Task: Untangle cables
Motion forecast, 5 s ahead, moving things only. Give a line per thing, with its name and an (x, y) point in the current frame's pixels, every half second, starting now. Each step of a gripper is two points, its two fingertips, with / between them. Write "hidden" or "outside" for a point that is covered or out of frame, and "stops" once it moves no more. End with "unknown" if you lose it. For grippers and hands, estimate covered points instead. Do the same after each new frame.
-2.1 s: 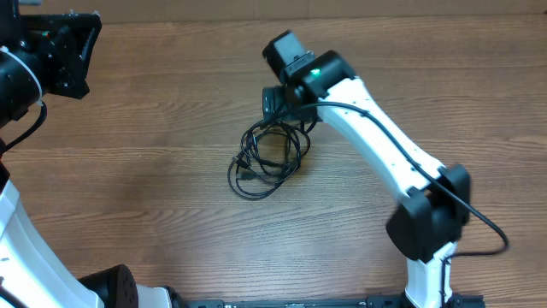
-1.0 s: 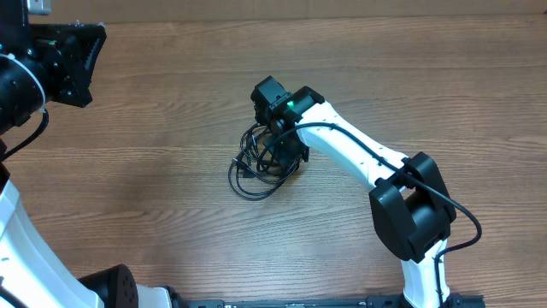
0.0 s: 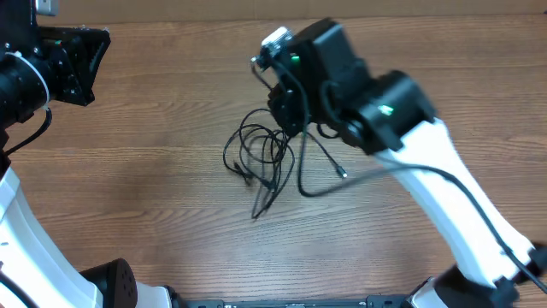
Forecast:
black cable with silver plug: (275, 154) (294, 140) (314, 125) (296, 125) (289, 130) (289, 129) (276, 128) (274, 131) (317, 104) (349, 64) (347, 65)
black cable: (265, 163) (289, 157) (315, 151) (258, 147) (229, 151) (229, 151) (235, 147) (261, 146) (303, 119) (321, 82) (286, 93)
thin black cable: (256, 156) (272, 166) (289, 177) (282, 172) (278, 169) (278, 169) (277, 169) (271, 172) (280, 165) (302, 153) (280, 148)
robot's left gripper: (107, 36)/(107, 36) (107, 36)/(107, 36) (115, 38)/(115, 38) (117, 39)/(117, 39) (119, 45)/(119, 45) (119, 45)/(119, 45) (122, 52)/(122, 52) (123, 51)/(123, 51) (247, 63)/(249, 68) (289, 55)/(295, 78) (311, 77)/(311, 78)
robot's right gripper: (274, 97)/(274, 97) outside outside outside (306, 117)/(347, 93) (243, 102)/(278, 93) (268, 148)/(274, 143) (291, 12)/(292, 11) outside outside outside

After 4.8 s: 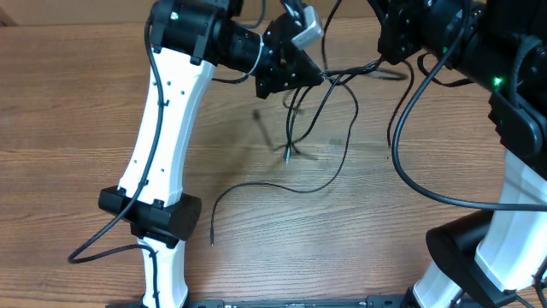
black cable with silver plug: (359, 77) (329, 47) (425, 45) (513, 61) (534, 90) (392, 76) (377, 23) (394, 64) (384, 56) hidden (494, 128)
black cable: (309, 104) (252, 77) (239, 58) (207, 56) (130, 101) (148, 104) (151, 106) stops
thin black cable: (299, 158) (252, 133) (231, 84) (197, 71) (158, 124) stops
robot's left gripper: (321, 77)/(321, 78) (208, 53)/(208, 54) (103, 63)/(104, 63) (86, 57)/(86, 57) (82, 59)/(83, 59) (87, 61)/(87, 61) (88, 63)/(89, 63) (89, 64)/(89, 64) stops
robot's right gripper: outside outside outside outside outside (421, 7)/(421, 7) outside (364, 10)/(364, 10) outside outside outside

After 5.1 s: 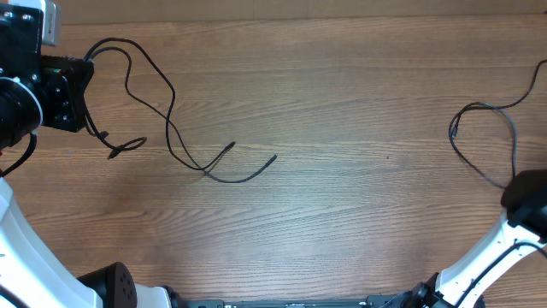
black cable with silver plug: (494, 128) (494, 128) (494, 128) (495, 125) (496, 121) (492, 122) (466, 140) (445, 156) (457, 173) stops
black cable: (150, 109) (150, 109) (150, 108) (153, 107) (157, 106) (160, 106) (163, 108) (168, 110) stops
thin black cable: (160, 127) (160, 127) (160, 127) (163, 126) (165, 125) (168, 125) (170, 125) (174, 127) stops
robot's left gripper: (91, 67)/(91, 67) (90, 66)/(91, 66) (92, 65)/(92, 65) (97, 63)/(97, 63) (103, 63)/(104, 63) (104, 62)/(104, 62) (113, 60)/(113, 60) (122, 62)/(122, 62) stops
robot's right gripper: outside outside (545, 0)/outside (533, 80)/outside (540, 94)/(540, 94) outside (499, 92)/(499, 92) (463, 116)/(466, 118) (483, 102)/(528, 130) (509, 95)/(513, 148) (454, 165)/(429, 192)

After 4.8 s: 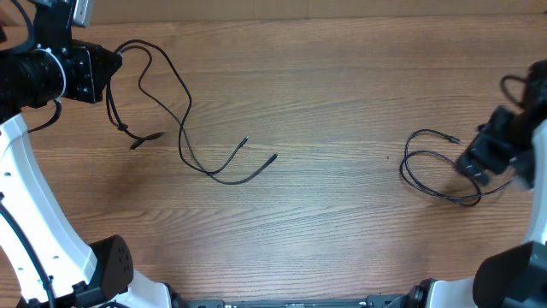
black cable with silver plug: (460, 175) (459, 175) (458, 175) (449, 158) (461, 124) (500, 79) (513, 65) (506, 74) stops
black cable: (168, 109) (169, 109) (170, 109) (170, 110) (170, 110) (179, 110) (186, 109) (189, 106) (191, 91) (197, 63) (231, 59)
thin black cable: (174, 126) (175, 126) (176, 126) (176, 127) (176, 127) (184, 127) (190, 126) (191, 125) (197, 116) (213, 102) (229, 99)
robot's left gripper: (121, 60)/(121, 60) (123, 62)/(123, 62) (125, 62)/(125, 62) (125, 62)/(125, 62) (125, 62)/(125, 62) (146, 63)/(146, 63) (152, 62)/(152, 62) (155, 61)/(155, 61) (152, 57)/(152, 57) outside outside
robot's right gripper: (482, 137)/(457, 172) (446, 192)/(422, 217) (462, 187)/(439, 215) (448, 198)/(448, 198) (480, 137)/(480, 137) outside outside (533, 76)/(542, 92) (511, 8)/(541, 35) (324, 37)/(346, 23) (279, 66)/(288, 31)

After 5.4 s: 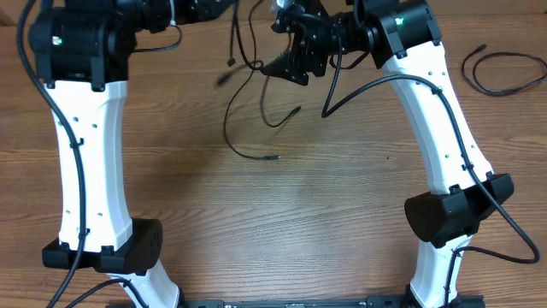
black cable: (258, 56) (273, 47) (268, 40) (264, 62) (265, 54) (266, 46) (326, 50) (475, 72) hidden (515, 120) (520, 133)
thin black cable: (242, 96) (243, 96) (245, 96) (244, 96) (243, 95) (242, 94) (243, 98) (245, 107) stops
robot's left gripper: outside outside outside outside outside outside outside outside (152, 3)/(210, 5) (169, 17)/(226, 22) (173, 17)/(232, 26)
robot's right gripper: (265, 69)/(273, 31) (271, 47)/(284, 10) (298, 8)/outside (285, 12)/outside (296, 8)/outside (280, 21)/(288, 7) (286, 14)/(286, 14) outside outside outside outside

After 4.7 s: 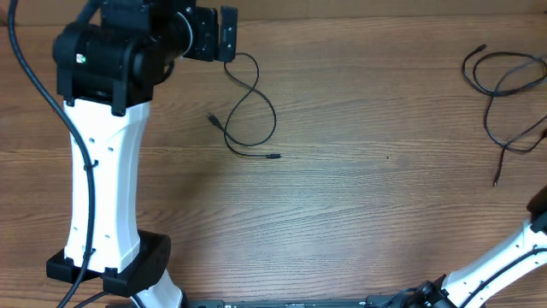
black cable: (515, 120) (523, 141) (528, 154) stops
thin black cable: (246, 111) (246, 111) (246, 111) (246, 111) (246, 111) (246, 110) (247, 109) (247, 109) (246, 110) (265, 110) (277, 110)
robot's left gripper: (177, 17)/(234, 26) (172, 19)/(231, 28) (173, 14)/(233, 24) outside outside outside/(200, 0) (140, 9)/(200, 11) (140, 14)/(200, 17) (140, 19)/(200, 21) (140, 21)/(200, 25) (141, 26)/(200, 31)
robot's right gripper: outside outside outside (403, 34)/(426, 25) (236, 93)/(254, 74) (228, 95)/(256, 89) (231, 94)/(263, 88) (231, 74)/(265, 67) (255, 87)/(255, 87) (298, 87)/(298, 87) (425, 22)/(426, 22)

